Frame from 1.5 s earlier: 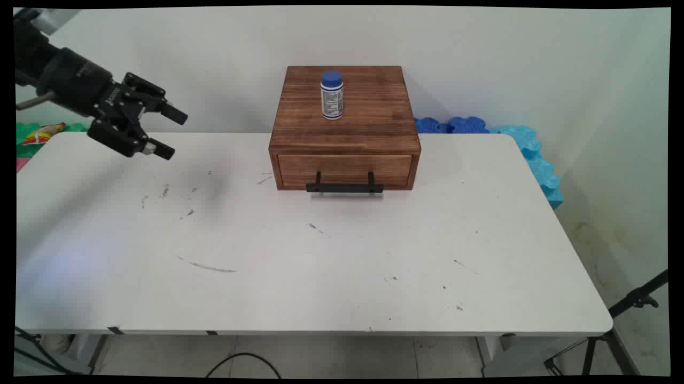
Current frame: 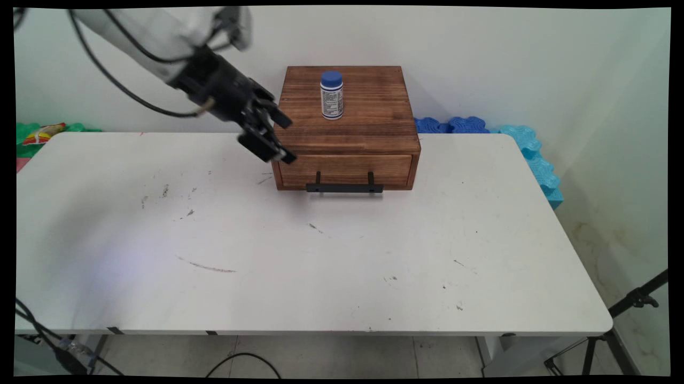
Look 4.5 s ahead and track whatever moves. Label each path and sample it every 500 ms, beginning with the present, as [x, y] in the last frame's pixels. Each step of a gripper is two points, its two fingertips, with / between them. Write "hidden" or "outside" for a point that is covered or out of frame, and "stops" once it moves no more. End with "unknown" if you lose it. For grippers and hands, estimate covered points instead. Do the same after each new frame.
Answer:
wooden drawer with black handle: [344, 171] [344, 171] [344, 171] [344, 171] [344, 171] [345, 173] [345, 182] [345, 194] [346, 205] [346, 211]
black robot gripper: [290, 124]/[294, 160] [314, 144]/[316, 181] [331, 161]/[331, 197] [340, 171]/[341, 208] [345, 180]/[347, 216] [349, 191]/[351, 228] [350, 208]/[352, 248] [348, 231]/[350, 273] [343, 253]/[344, 299] [341, 266]/[341, 313]

